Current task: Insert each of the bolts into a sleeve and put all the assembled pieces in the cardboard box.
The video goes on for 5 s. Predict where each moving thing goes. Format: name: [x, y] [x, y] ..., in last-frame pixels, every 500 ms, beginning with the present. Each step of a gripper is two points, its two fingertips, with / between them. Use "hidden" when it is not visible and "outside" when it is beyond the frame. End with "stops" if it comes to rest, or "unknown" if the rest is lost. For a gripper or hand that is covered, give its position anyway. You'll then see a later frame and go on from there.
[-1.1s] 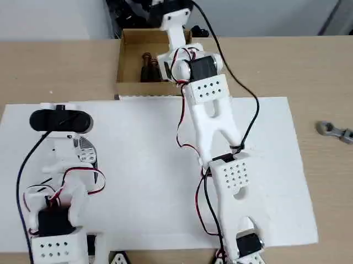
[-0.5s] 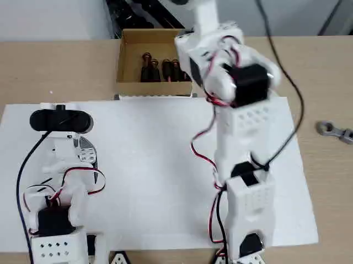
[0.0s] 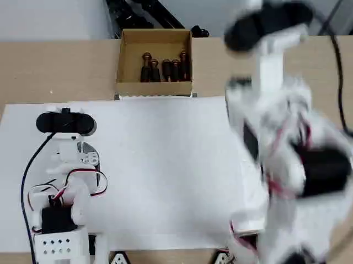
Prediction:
left gripper: [91, 185]/[97, 185] [91, 185]/[97, 185] [96, 187]/[102, 187] [99, 188]/[105, 188] stops
right gripper: [234, 102]/[253, 98] [242, 199]/[252, 196] [241, 206]/[249, 203] [239, 210]/[246, 208] [236, 204]/[242, 202] [234, 202]/[240, 200] [230, 198]/[237, 197] stops

